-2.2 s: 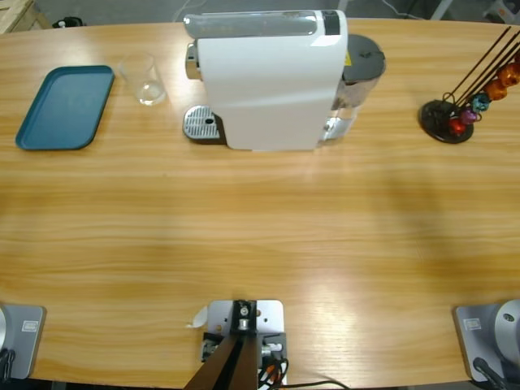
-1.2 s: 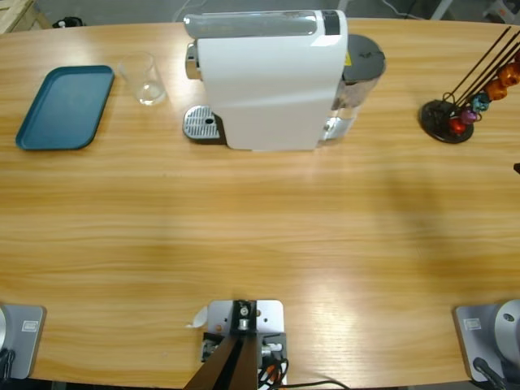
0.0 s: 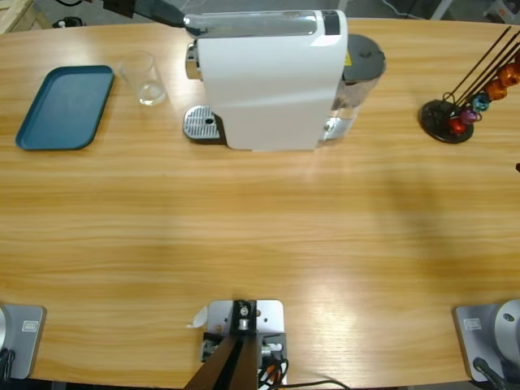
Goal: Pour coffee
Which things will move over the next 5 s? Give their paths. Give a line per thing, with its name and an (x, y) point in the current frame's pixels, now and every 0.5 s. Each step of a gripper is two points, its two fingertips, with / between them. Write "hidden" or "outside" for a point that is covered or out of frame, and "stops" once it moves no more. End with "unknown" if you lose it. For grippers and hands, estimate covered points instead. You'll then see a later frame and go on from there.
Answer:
silver coffee machine lid: (250, 24) (252, 24) (252, 23) (285, 15) (306, 10) stops
robot's left gripper: outside (177, 0)/(177, 0) outside outside outside (14, 43)/(48, 71) (18, 44)/(52, 72) (21, 38)/(55, 64) (21, 36)/(55, 62) (21, 34)/(55, 60) (23, 39)/(57, 64)
robot's right gripper: outside outside outside outside outside outside outside outside (518, 57)/outside (518, 60)/outside outside

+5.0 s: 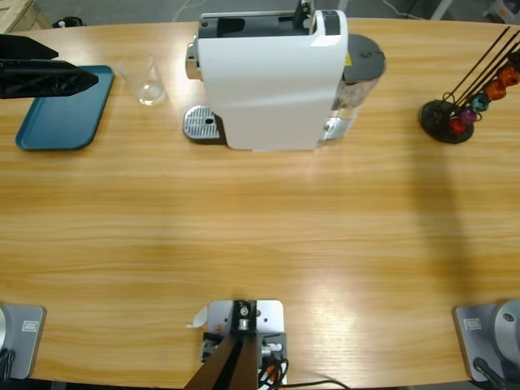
red coffee capsule: (518, 58) (518, 57) (518, 56) (518, 55) hidden hidden hidden hidden (214, 15) (214, 16) (216, 21)
robot's left gripper: (23, 39)/(57, 64) (27, 48)/(61, 73) (29, 51)/(63, 77) (30, 53)/(64, 80) (32, 59)/(66, 85) outside/(0, 109) outside outside outside/(5, 115) outside/(6, 115) outside/(14, 116)
robot's right gripper: outside outside outside outside outside outside outside outside (228, 11)/(234, 7) (227, 14)/(235, 10) (211, 25)/(249, 3)

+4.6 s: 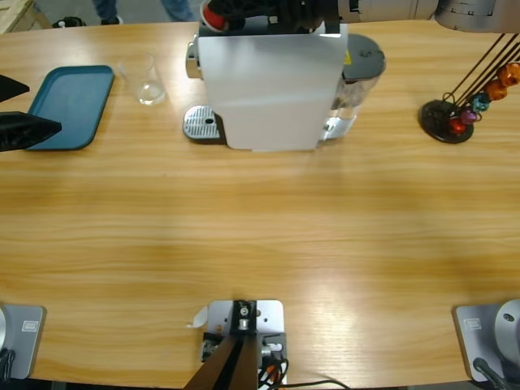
robot's left gripper: outside/(8, 115) outside/(14, 116) outside/(14, 115) outside/(14, 116) outside/(12, 114) outside/(13, 114) outside/(17, 115) outside/(23, 116) stops
robot's right gripper: (228, 14)/(235, 10) (210, 27)/(249, 5) outside outside outside (185, 24)/(220, 7) (203, 19)/(220, 10) outside outside (211, 6)/outside (225, 5)/outside

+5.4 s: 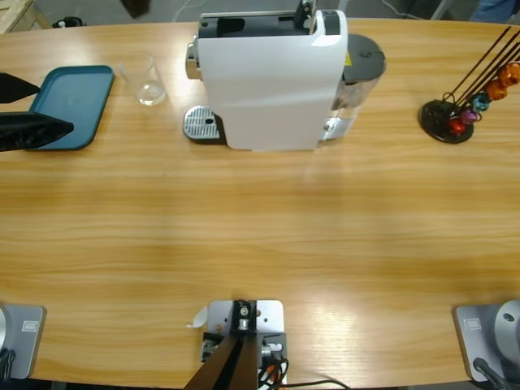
silver coffee machine lid: (306, 10) (306, 10) (306, 10) (303, 9) (279, 13) (249, 21) stops
robot's left gripper: outside/(23, 115) outside/(8, 139) outside/(9, 144) (0, 98)/(21, 149) (3, 104)/(20, 159) (3, 104)/(20, 160) outside/(20, 151) (10, 31)/(63, 48) (72, 40)/(122, 52) (96, 36)/(139, 49) (112, 51)/(149, 63)
robot's right gripper: (143, 1)/outside (335, 37)/(335, 37) outside outside outside (210, 35)/(210, 35) (153, 11)/(228, 2) outside outside outside outside

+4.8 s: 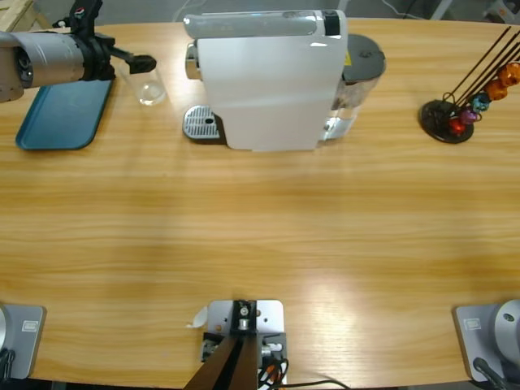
clear glass cup: (142, 79) (146, 78) (152, 85) (142, 103) (163, 96) (189, 106) stops
robot's left gripper: (106, 45)/(147, 58) (125, 57)/(146, 64) (137, 64)/(149, 69) (127, 77)/(135, 90) (152, 68)/(156, 80) (183, 81)/(186, 93) (185, 66)/(193, 95) (182, 62)/(195, 104) (180, 72)/(194, 112) (138, 61)/(160, 102) (60, 95)/(91, 122)

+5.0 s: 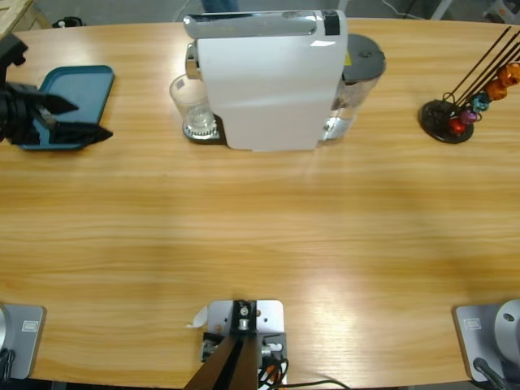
robot's left gripper: (59, 100)/(90, 126) (54, 116)/(88, 136) (58, 118)/(92, 139) (60, 120)/(94, 141) (61, 121)/(94, 141) (64, 122)/(97, 144) (63, 123)/(95, 145) (59, 121)/(89, 147) (61, 128)/(90, 156) (66, 134)/(94, 168) (61, 139)/(87, 177)
robot's right gripper: outside outside outside (335, 4)/(335, 4) (336, 6)/(336, 6) outside outside (370, 107)/(422, 82) (346, 137)/(392, 111) (348, 134)/(394, 108) (357, 133)/(404, 103)

